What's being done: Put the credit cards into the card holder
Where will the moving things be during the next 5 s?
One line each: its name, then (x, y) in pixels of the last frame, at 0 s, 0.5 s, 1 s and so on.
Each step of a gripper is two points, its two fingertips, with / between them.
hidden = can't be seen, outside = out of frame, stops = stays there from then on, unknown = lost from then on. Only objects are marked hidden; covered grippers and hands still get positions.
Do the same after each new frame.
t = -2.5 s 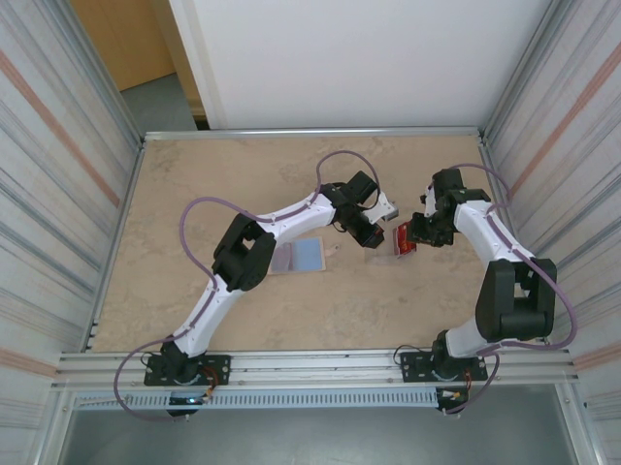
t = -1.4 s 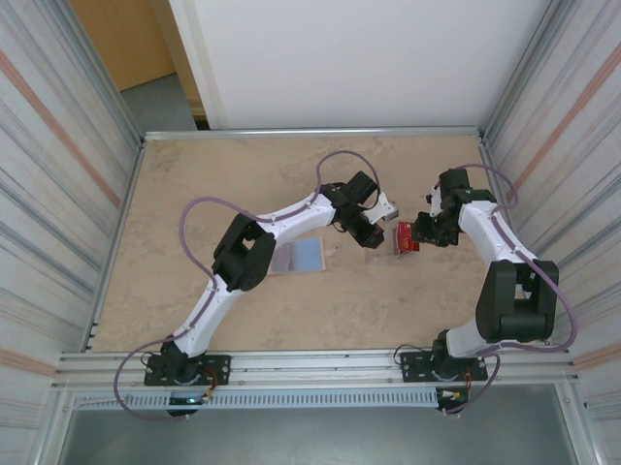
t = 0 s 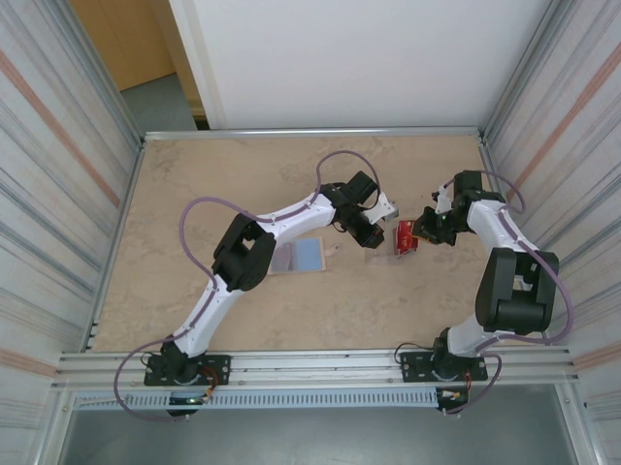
red credit card: (408, 236) (406, 234) (399, 218) (337, 233) (308, 253) (303, 254) (298, 257) stops
robot's left gripper: (380, 245)/(380, 245) (379, 245)/(380, 245) (370, 226)/(374, 230) (289, 225)/(289, 225) (276, 248)/(276, 249) (273, 253)/(273, 253) stops
robot's right gripper: (413, 234)/(416, 235) (413, 231)/(413, 232) (404, 218)/(404, 218) (343, 231)/(343, 231) (312, 250)/(312, 250) (307, 251)/(307, 251) (303, 253)/(303, 253) (303, 252)/(303, 252) (304, 256)/(304, 256) (302, 257)/(302, 257) (300, 252)/(300, 252)

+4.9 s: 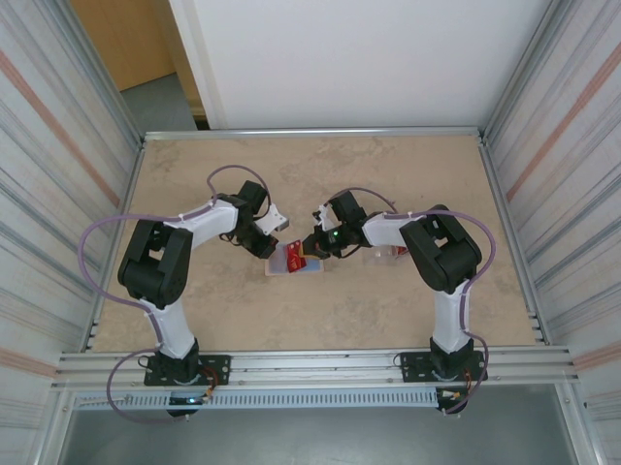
red credit card: (296, 256) (295, 254) (290, 255) (288, 256) stops
robot's left gripper: (271, 254)/(271, 254) (271, 254)/(271, 254) (269, 247)/(269, 247) (266, 267)/(267, 267) (269, 269)/(269, 269) (258, 258)/(259, 258) (262, 260)/(263, 260) (263, 261)/(263, 261) (263, 259)/(269, 260) (261, 258)/(280, 258) (271, 260)/(285, 254)
robot's right gripper: (300, 254)/(300, 254) (299, 252)/(299, 252) (297, 254)/(297, 254) (294, 255)/(294, 255) (289, 254)/(290, 255) (292, 255)/(297, 257) (290, 255)/(296, 255) (282, 256)/(290, 256) (294, 248)/(308, 247) (311, 247)/(326, 247) (312, 253)/(324, 252)

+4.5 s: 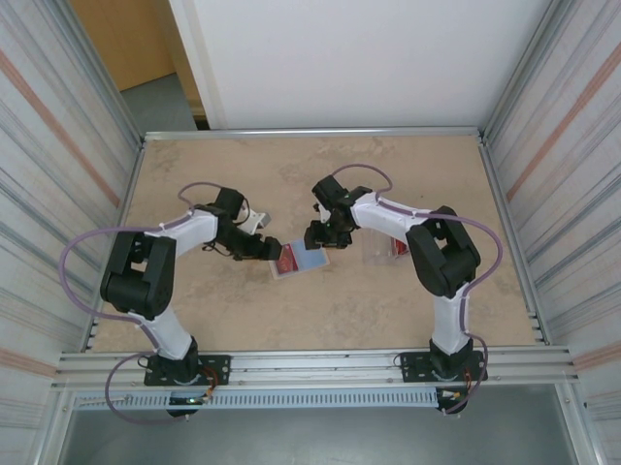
pink card holder: (299, 257) (298, 256) (300, 252) (301, 252) (303, 252) (304, 251) (304, 250) (304, 250) (297, 238) (288, 223) (279, 207)
robot's left gripper: (261, 258)/(280, 258) (270, 260)/(285, 254) (282, 247)/(290, 242) (296, 250)/(304, 245) (302, 255)/(309, 250) (307, 257)/(313, 253) (306, 256)/(307, 254) (306, 256)/(307, 255) (306, 255)/(307, 253) (275, 224)/(280, 222) (267, 215)/(272, 213)
robot's right gripper: (311, 247)/(326, 247) (312, 253)/(324, 252) (308, 252)/(319, 252) (314, 254)/(320, 255) (319, 252)/(326, 253) (322, 263)/(333, 267) (319, 259)/(327, 264) (310, 256)/(318, 260) (313, 257)/(314, 258) (315, 229)/(315, 229) (294, 211)/(294, 211)

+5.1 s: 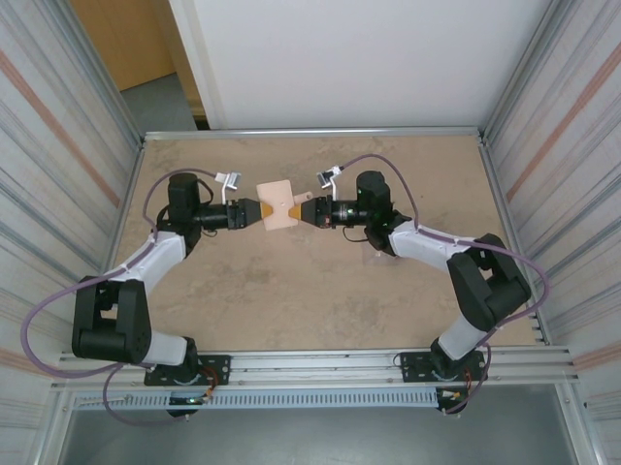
pink card holder: (278, 204) (274, 211) (274, 212) (276, 218) (276, 220) (277, 221) stops
robot's left gripper: (268, 214)/(272, 212) (274, 214)/(274, 214) (273, 215)/(273, 215) (275, 221)/(275, 221) (276, 224)/(275, 224) stops
robot's right gripper: (291, 213)/(291, 213) (288, 218)/(288, 218) (308, 217)/(310, 219) (316, 207)/(318, 209) (303, 212)/(302, 213) (301, 224)/(301, 226) (302, 223)/(301, 224) (316, 218)/(316, 220) (302, 222)/(301, 223) (296, 224)/(296, 225) (288, 224)/(289, 224)

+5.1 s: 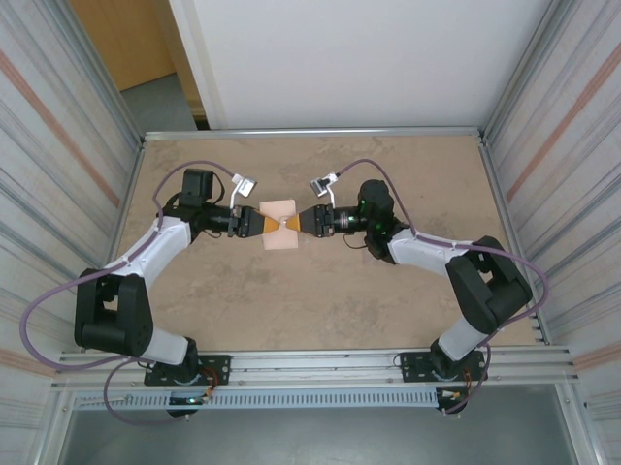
pink card holder: (279, 225) (279, 225) (279, 228) (278, 230) (278, 230) (278, 230) (279, 227) (279, 229) (278, 233) (280, 242) (285, 257)
robot's left gripper: (279, 226)/(278, 227) (279, 227)/(278, 228) (278, 230)/(278, 230) (278, 232)/(278, 233) (278, 232)/(278, 233) (278, 231)/(278, 231) (279, 229)/(279, 229) (278, 230)/(278, 231) (277, 234)/(277, 235) (277, 232)/(277, 232) (286, 263)/(287, 263)
robot's right gripper: (287, 224)/(288, 224) (284, 228)/(285, 228) (284, 227)/(285, 228) (284, 224)/(286, 226) (284, 225)/(285, 226) (284, 224)/(285, 226) (283, 228)/(284, 229) (284, 227)/(285, 230) (285, 218)/(286, 223) (284, 225)/(287, 231) (316, 243)/(322, 245)

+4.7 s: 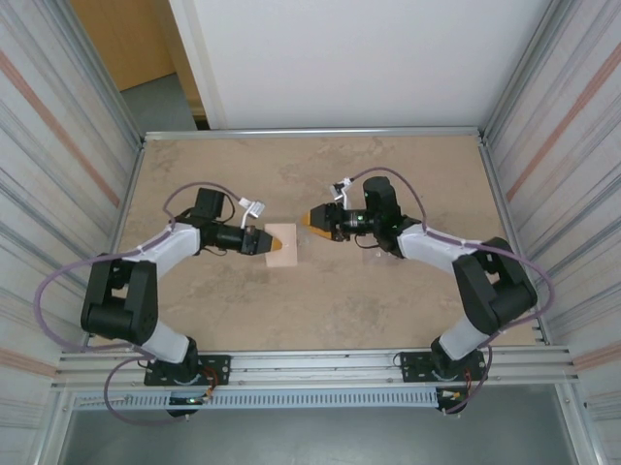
pink card holder: (280, 245) (288, 264) stops
robot's left gripper: (280, 246)/(281, 246) (287, 269)/(288, 269) (285, 269)/(287, 269) stops
robot's right gripper: (302, 222)/(308, 228) (318, 259)/(323, 260) (310, 265)/(314, 266) (296, 260)/(299, 261) (293, 263)/(295, 263) (295, 257)/(297, 257) (292, 255)/(295, 255) (291, 257)/(293, 257) stops

